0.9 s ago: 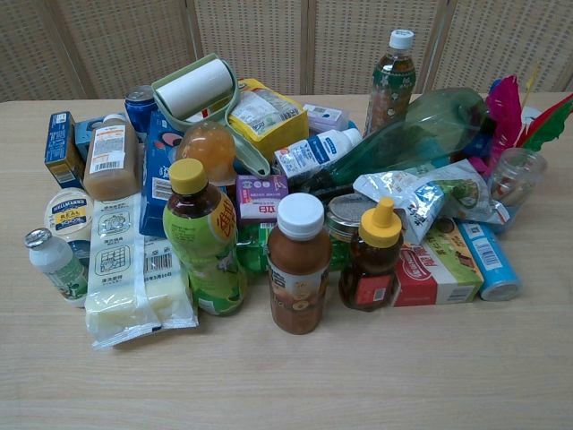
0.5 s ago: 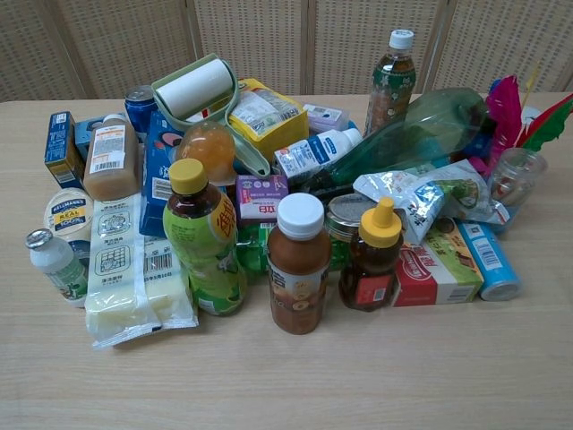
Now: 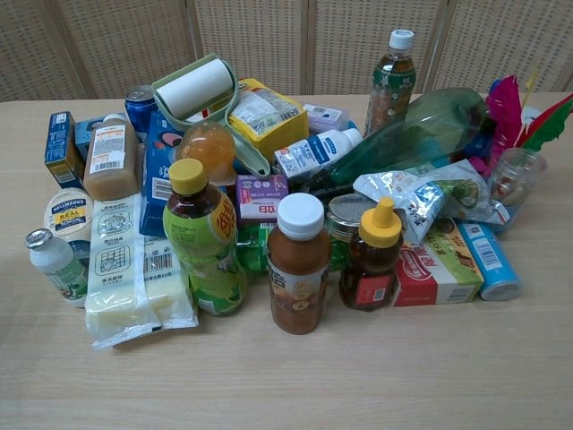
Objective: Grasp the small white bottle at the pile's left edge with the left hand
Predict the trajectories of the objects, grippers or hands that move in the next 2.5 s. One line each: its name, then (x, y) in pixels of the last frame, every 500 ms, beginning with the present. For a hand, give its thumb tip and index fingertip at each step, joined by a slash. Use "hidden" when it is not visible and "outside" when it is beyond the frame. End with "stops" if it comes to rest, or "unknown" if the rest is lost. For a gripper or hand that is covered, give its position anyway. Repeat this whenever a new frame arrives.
small white bottle with green label: (60, 268) (60, 268) (60, 270) (25, 258) (4, 252) hidden
five-fingered robot hand: outside (0, 300)/(30, 249) (50, 283)/(77, 230) (19, 274)/(47, 229) (0, 269)/(29, 228) outside

